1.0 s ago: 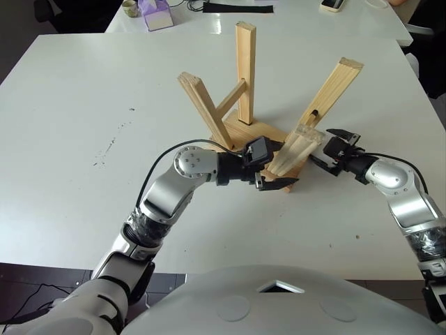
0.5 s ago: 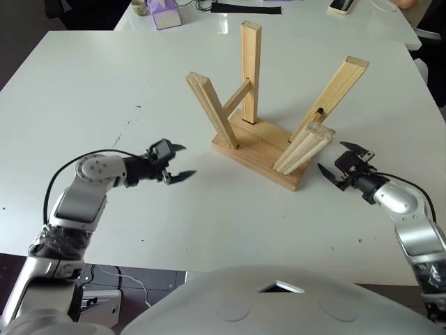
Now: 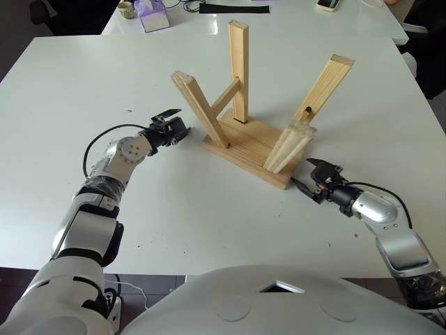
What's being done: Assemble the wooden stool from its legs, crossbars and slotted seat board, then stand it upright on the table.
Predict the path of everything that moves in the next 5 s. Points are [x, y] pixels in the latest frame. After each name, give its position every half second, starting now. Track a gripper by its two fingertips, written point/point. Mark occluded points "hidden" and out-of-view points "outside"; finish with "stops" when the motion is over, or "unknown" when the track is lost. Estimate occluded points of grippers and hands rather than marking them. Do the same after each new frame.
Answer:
wooden stool: [256, 119] [253, 117] [252, 118] [260, 132] [266, 145] [264, 147] [258, 149] [254, 155] stops
left gripper: [182, 110]/[191, 128] [219, 162]/[226, 181] [205, 126]/[212, 143] [197, 137]/[208, 155] [196, 162]/[208, 181] [194, 175]/[203, 196] [189, 180]/[196, 203] [182, 172]/[187, 196] [171, 169]/[176, 192] [168, 175]/[173, 194] [182, 183]/[186, 199]
right gripper: [306, 159]/[291, 178] [298, 165]/[282, 184] [310, 161]/[294, 179] [321, 160]/[305, 179] [328, 164]/[312, 183] [328, 173]/[315, 194] [337, 164]/[325, 190] [333, 163]/[324, 193] [331, 169]/[321, 197] [325, 181]/[314, 203] [310, 188]/[302, 206]

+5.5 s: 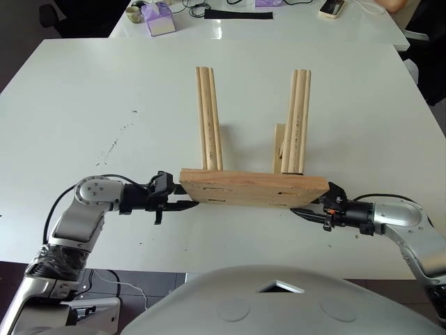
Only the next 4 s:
wooden stool: [253, 154] [258, 156] [273, 166] [243, 149] stops
left gripper: [197, 190]/[199, 203] [185, 199]/[187, 212] [162, 184]/[153, 193] [185, 210]/[184, 220] [156, 178]/[159, 185] [166, 110]/[171, 114] [170, 110]/[175, 114] [176, 110]/[181, 114] [181, 110]/[187, 114]
right gripper: [296, 195]/[290, 209] [314, 208]/[309, 221] [397, 175]/[399, 192] [320, 183]/[321, 190] [344, 168]/[335, 172] [327, 112]/[321, 116] [323, 111]/[317, 116] [319, 111]/[313, 116] [316, 112]/[310, 117]

